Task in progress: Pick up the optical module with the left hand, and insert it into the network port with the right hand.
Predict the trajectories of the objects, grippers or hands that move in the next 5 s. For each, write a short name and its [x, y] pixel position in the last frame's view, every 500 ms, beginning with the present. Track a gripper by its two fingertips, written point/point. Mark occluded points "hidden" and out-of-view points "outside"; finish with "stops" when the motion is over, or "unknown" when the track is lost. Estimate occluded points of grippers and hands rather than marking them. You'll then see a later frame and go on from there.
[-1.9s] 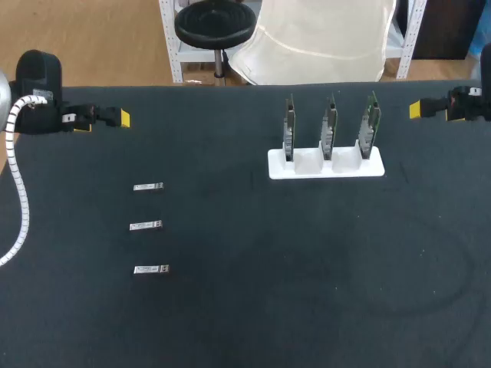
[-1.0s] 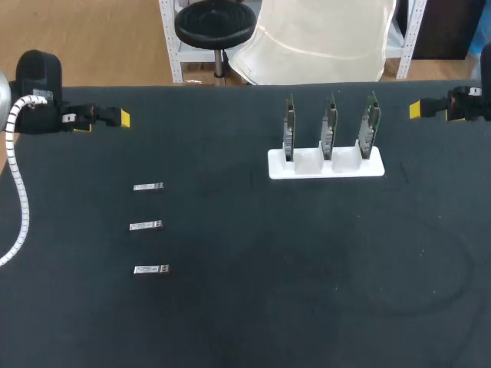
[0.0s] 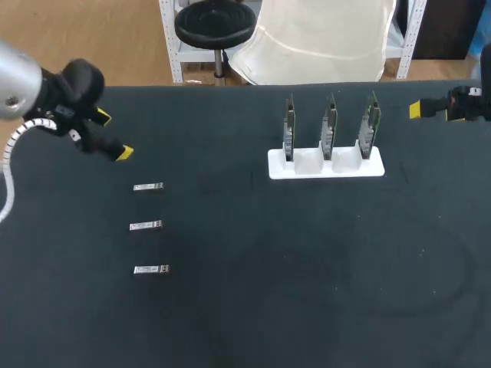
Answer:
silver optical module: [148, 186] [148, 186] [148, 186] [148, 186] [148, 186] [148, 186] [149, 185] [150, 154] [160, 66] [201, 19] [240, 35]
robot's left gripper: [107, 123]/[127, 153] [117, 144]/[121, 181] [127, 163]/[129, 200] [135, 171]/[135, 207] [138, 173]/[137, 208] [139, 174]/[138, 208] [140, 182]/[140, 199] [141, 168]/[142, 172] [151, 61]/[154, 64] [196, 27]/[199, 30] [241, 46]/[243, 49]

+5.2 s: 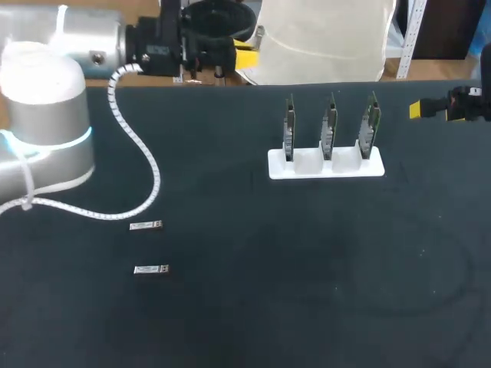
silver optical module: [256, 41] [272, 49] [286, 57] [294, 69] [296, 80] [292, 80] [293, 81] stops
robot's left gripper: [254, 53]/[255, 57] [280, 64]/[280, 68] [287, 66]/[287, 70] [292, 78]/[293, 83] [293, 87]/[293, 92] stops
robot's right gripper: [413, 114]/[447, 116] [413, 114]/[447, 116] [413, 114]/[447, 116] [413, 114]/[447, 116] [413, 114]/[447, 116] [413, 114]/[447, 116] [413, 114]/[447, 116] [413, 114]/[447, 116] [410, 106]/[443, 103] [385, 80]/[411, 61] [344, 92]/[356, 63]

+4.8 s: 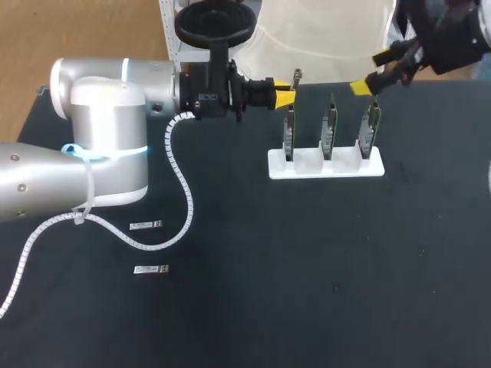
robot's right gripper: [355, 88]/[373, 63] [335, 91]/[336, 59] [321, 92]/[310, 66] [314, 84]/[299, 63] [307, 89]/[295, 68] [303, 93]/[295, 69] [300, 94]/[297, 66] [300, 90]/[294, 63] [296, 88]/[293, 70] [295, 82]/[294, 78] [295, 86]/[294, 82]

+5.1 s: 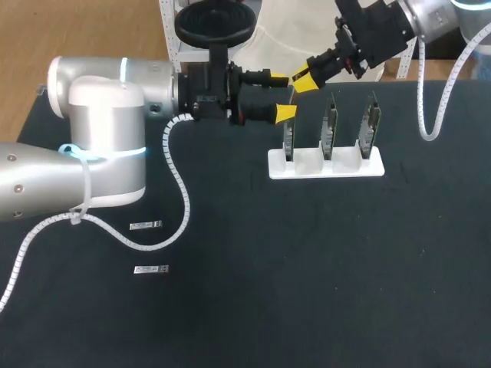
robot's left gripper: [289, 82]/[294, 108] [272, 89]/[278, 120] [274, 95]/[279, 125] [278, 99]/[282, 128] stops

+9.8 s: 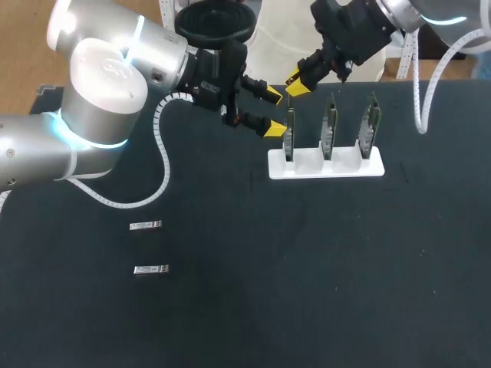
silver optical module: [289, 95] [288, 94] [290, 98] [290, 106] [290, 112] [290, 112] [290, 112] [290, 112] [290, 114] stops
robot's right gripper: [290, 90]/[289, 86] [289, 89]/[288, 84] [290, 92]/[289, 87] [289, 94]/[288, 89] [294, 96]/[290, 73] [296, 88]/[294, 78] [290, 89]/[290, 89] [289, 93]/[289, 93] [288, 97]/[288, 97] [288, 99]/[288, 99] [288, 101]/[288, 101]

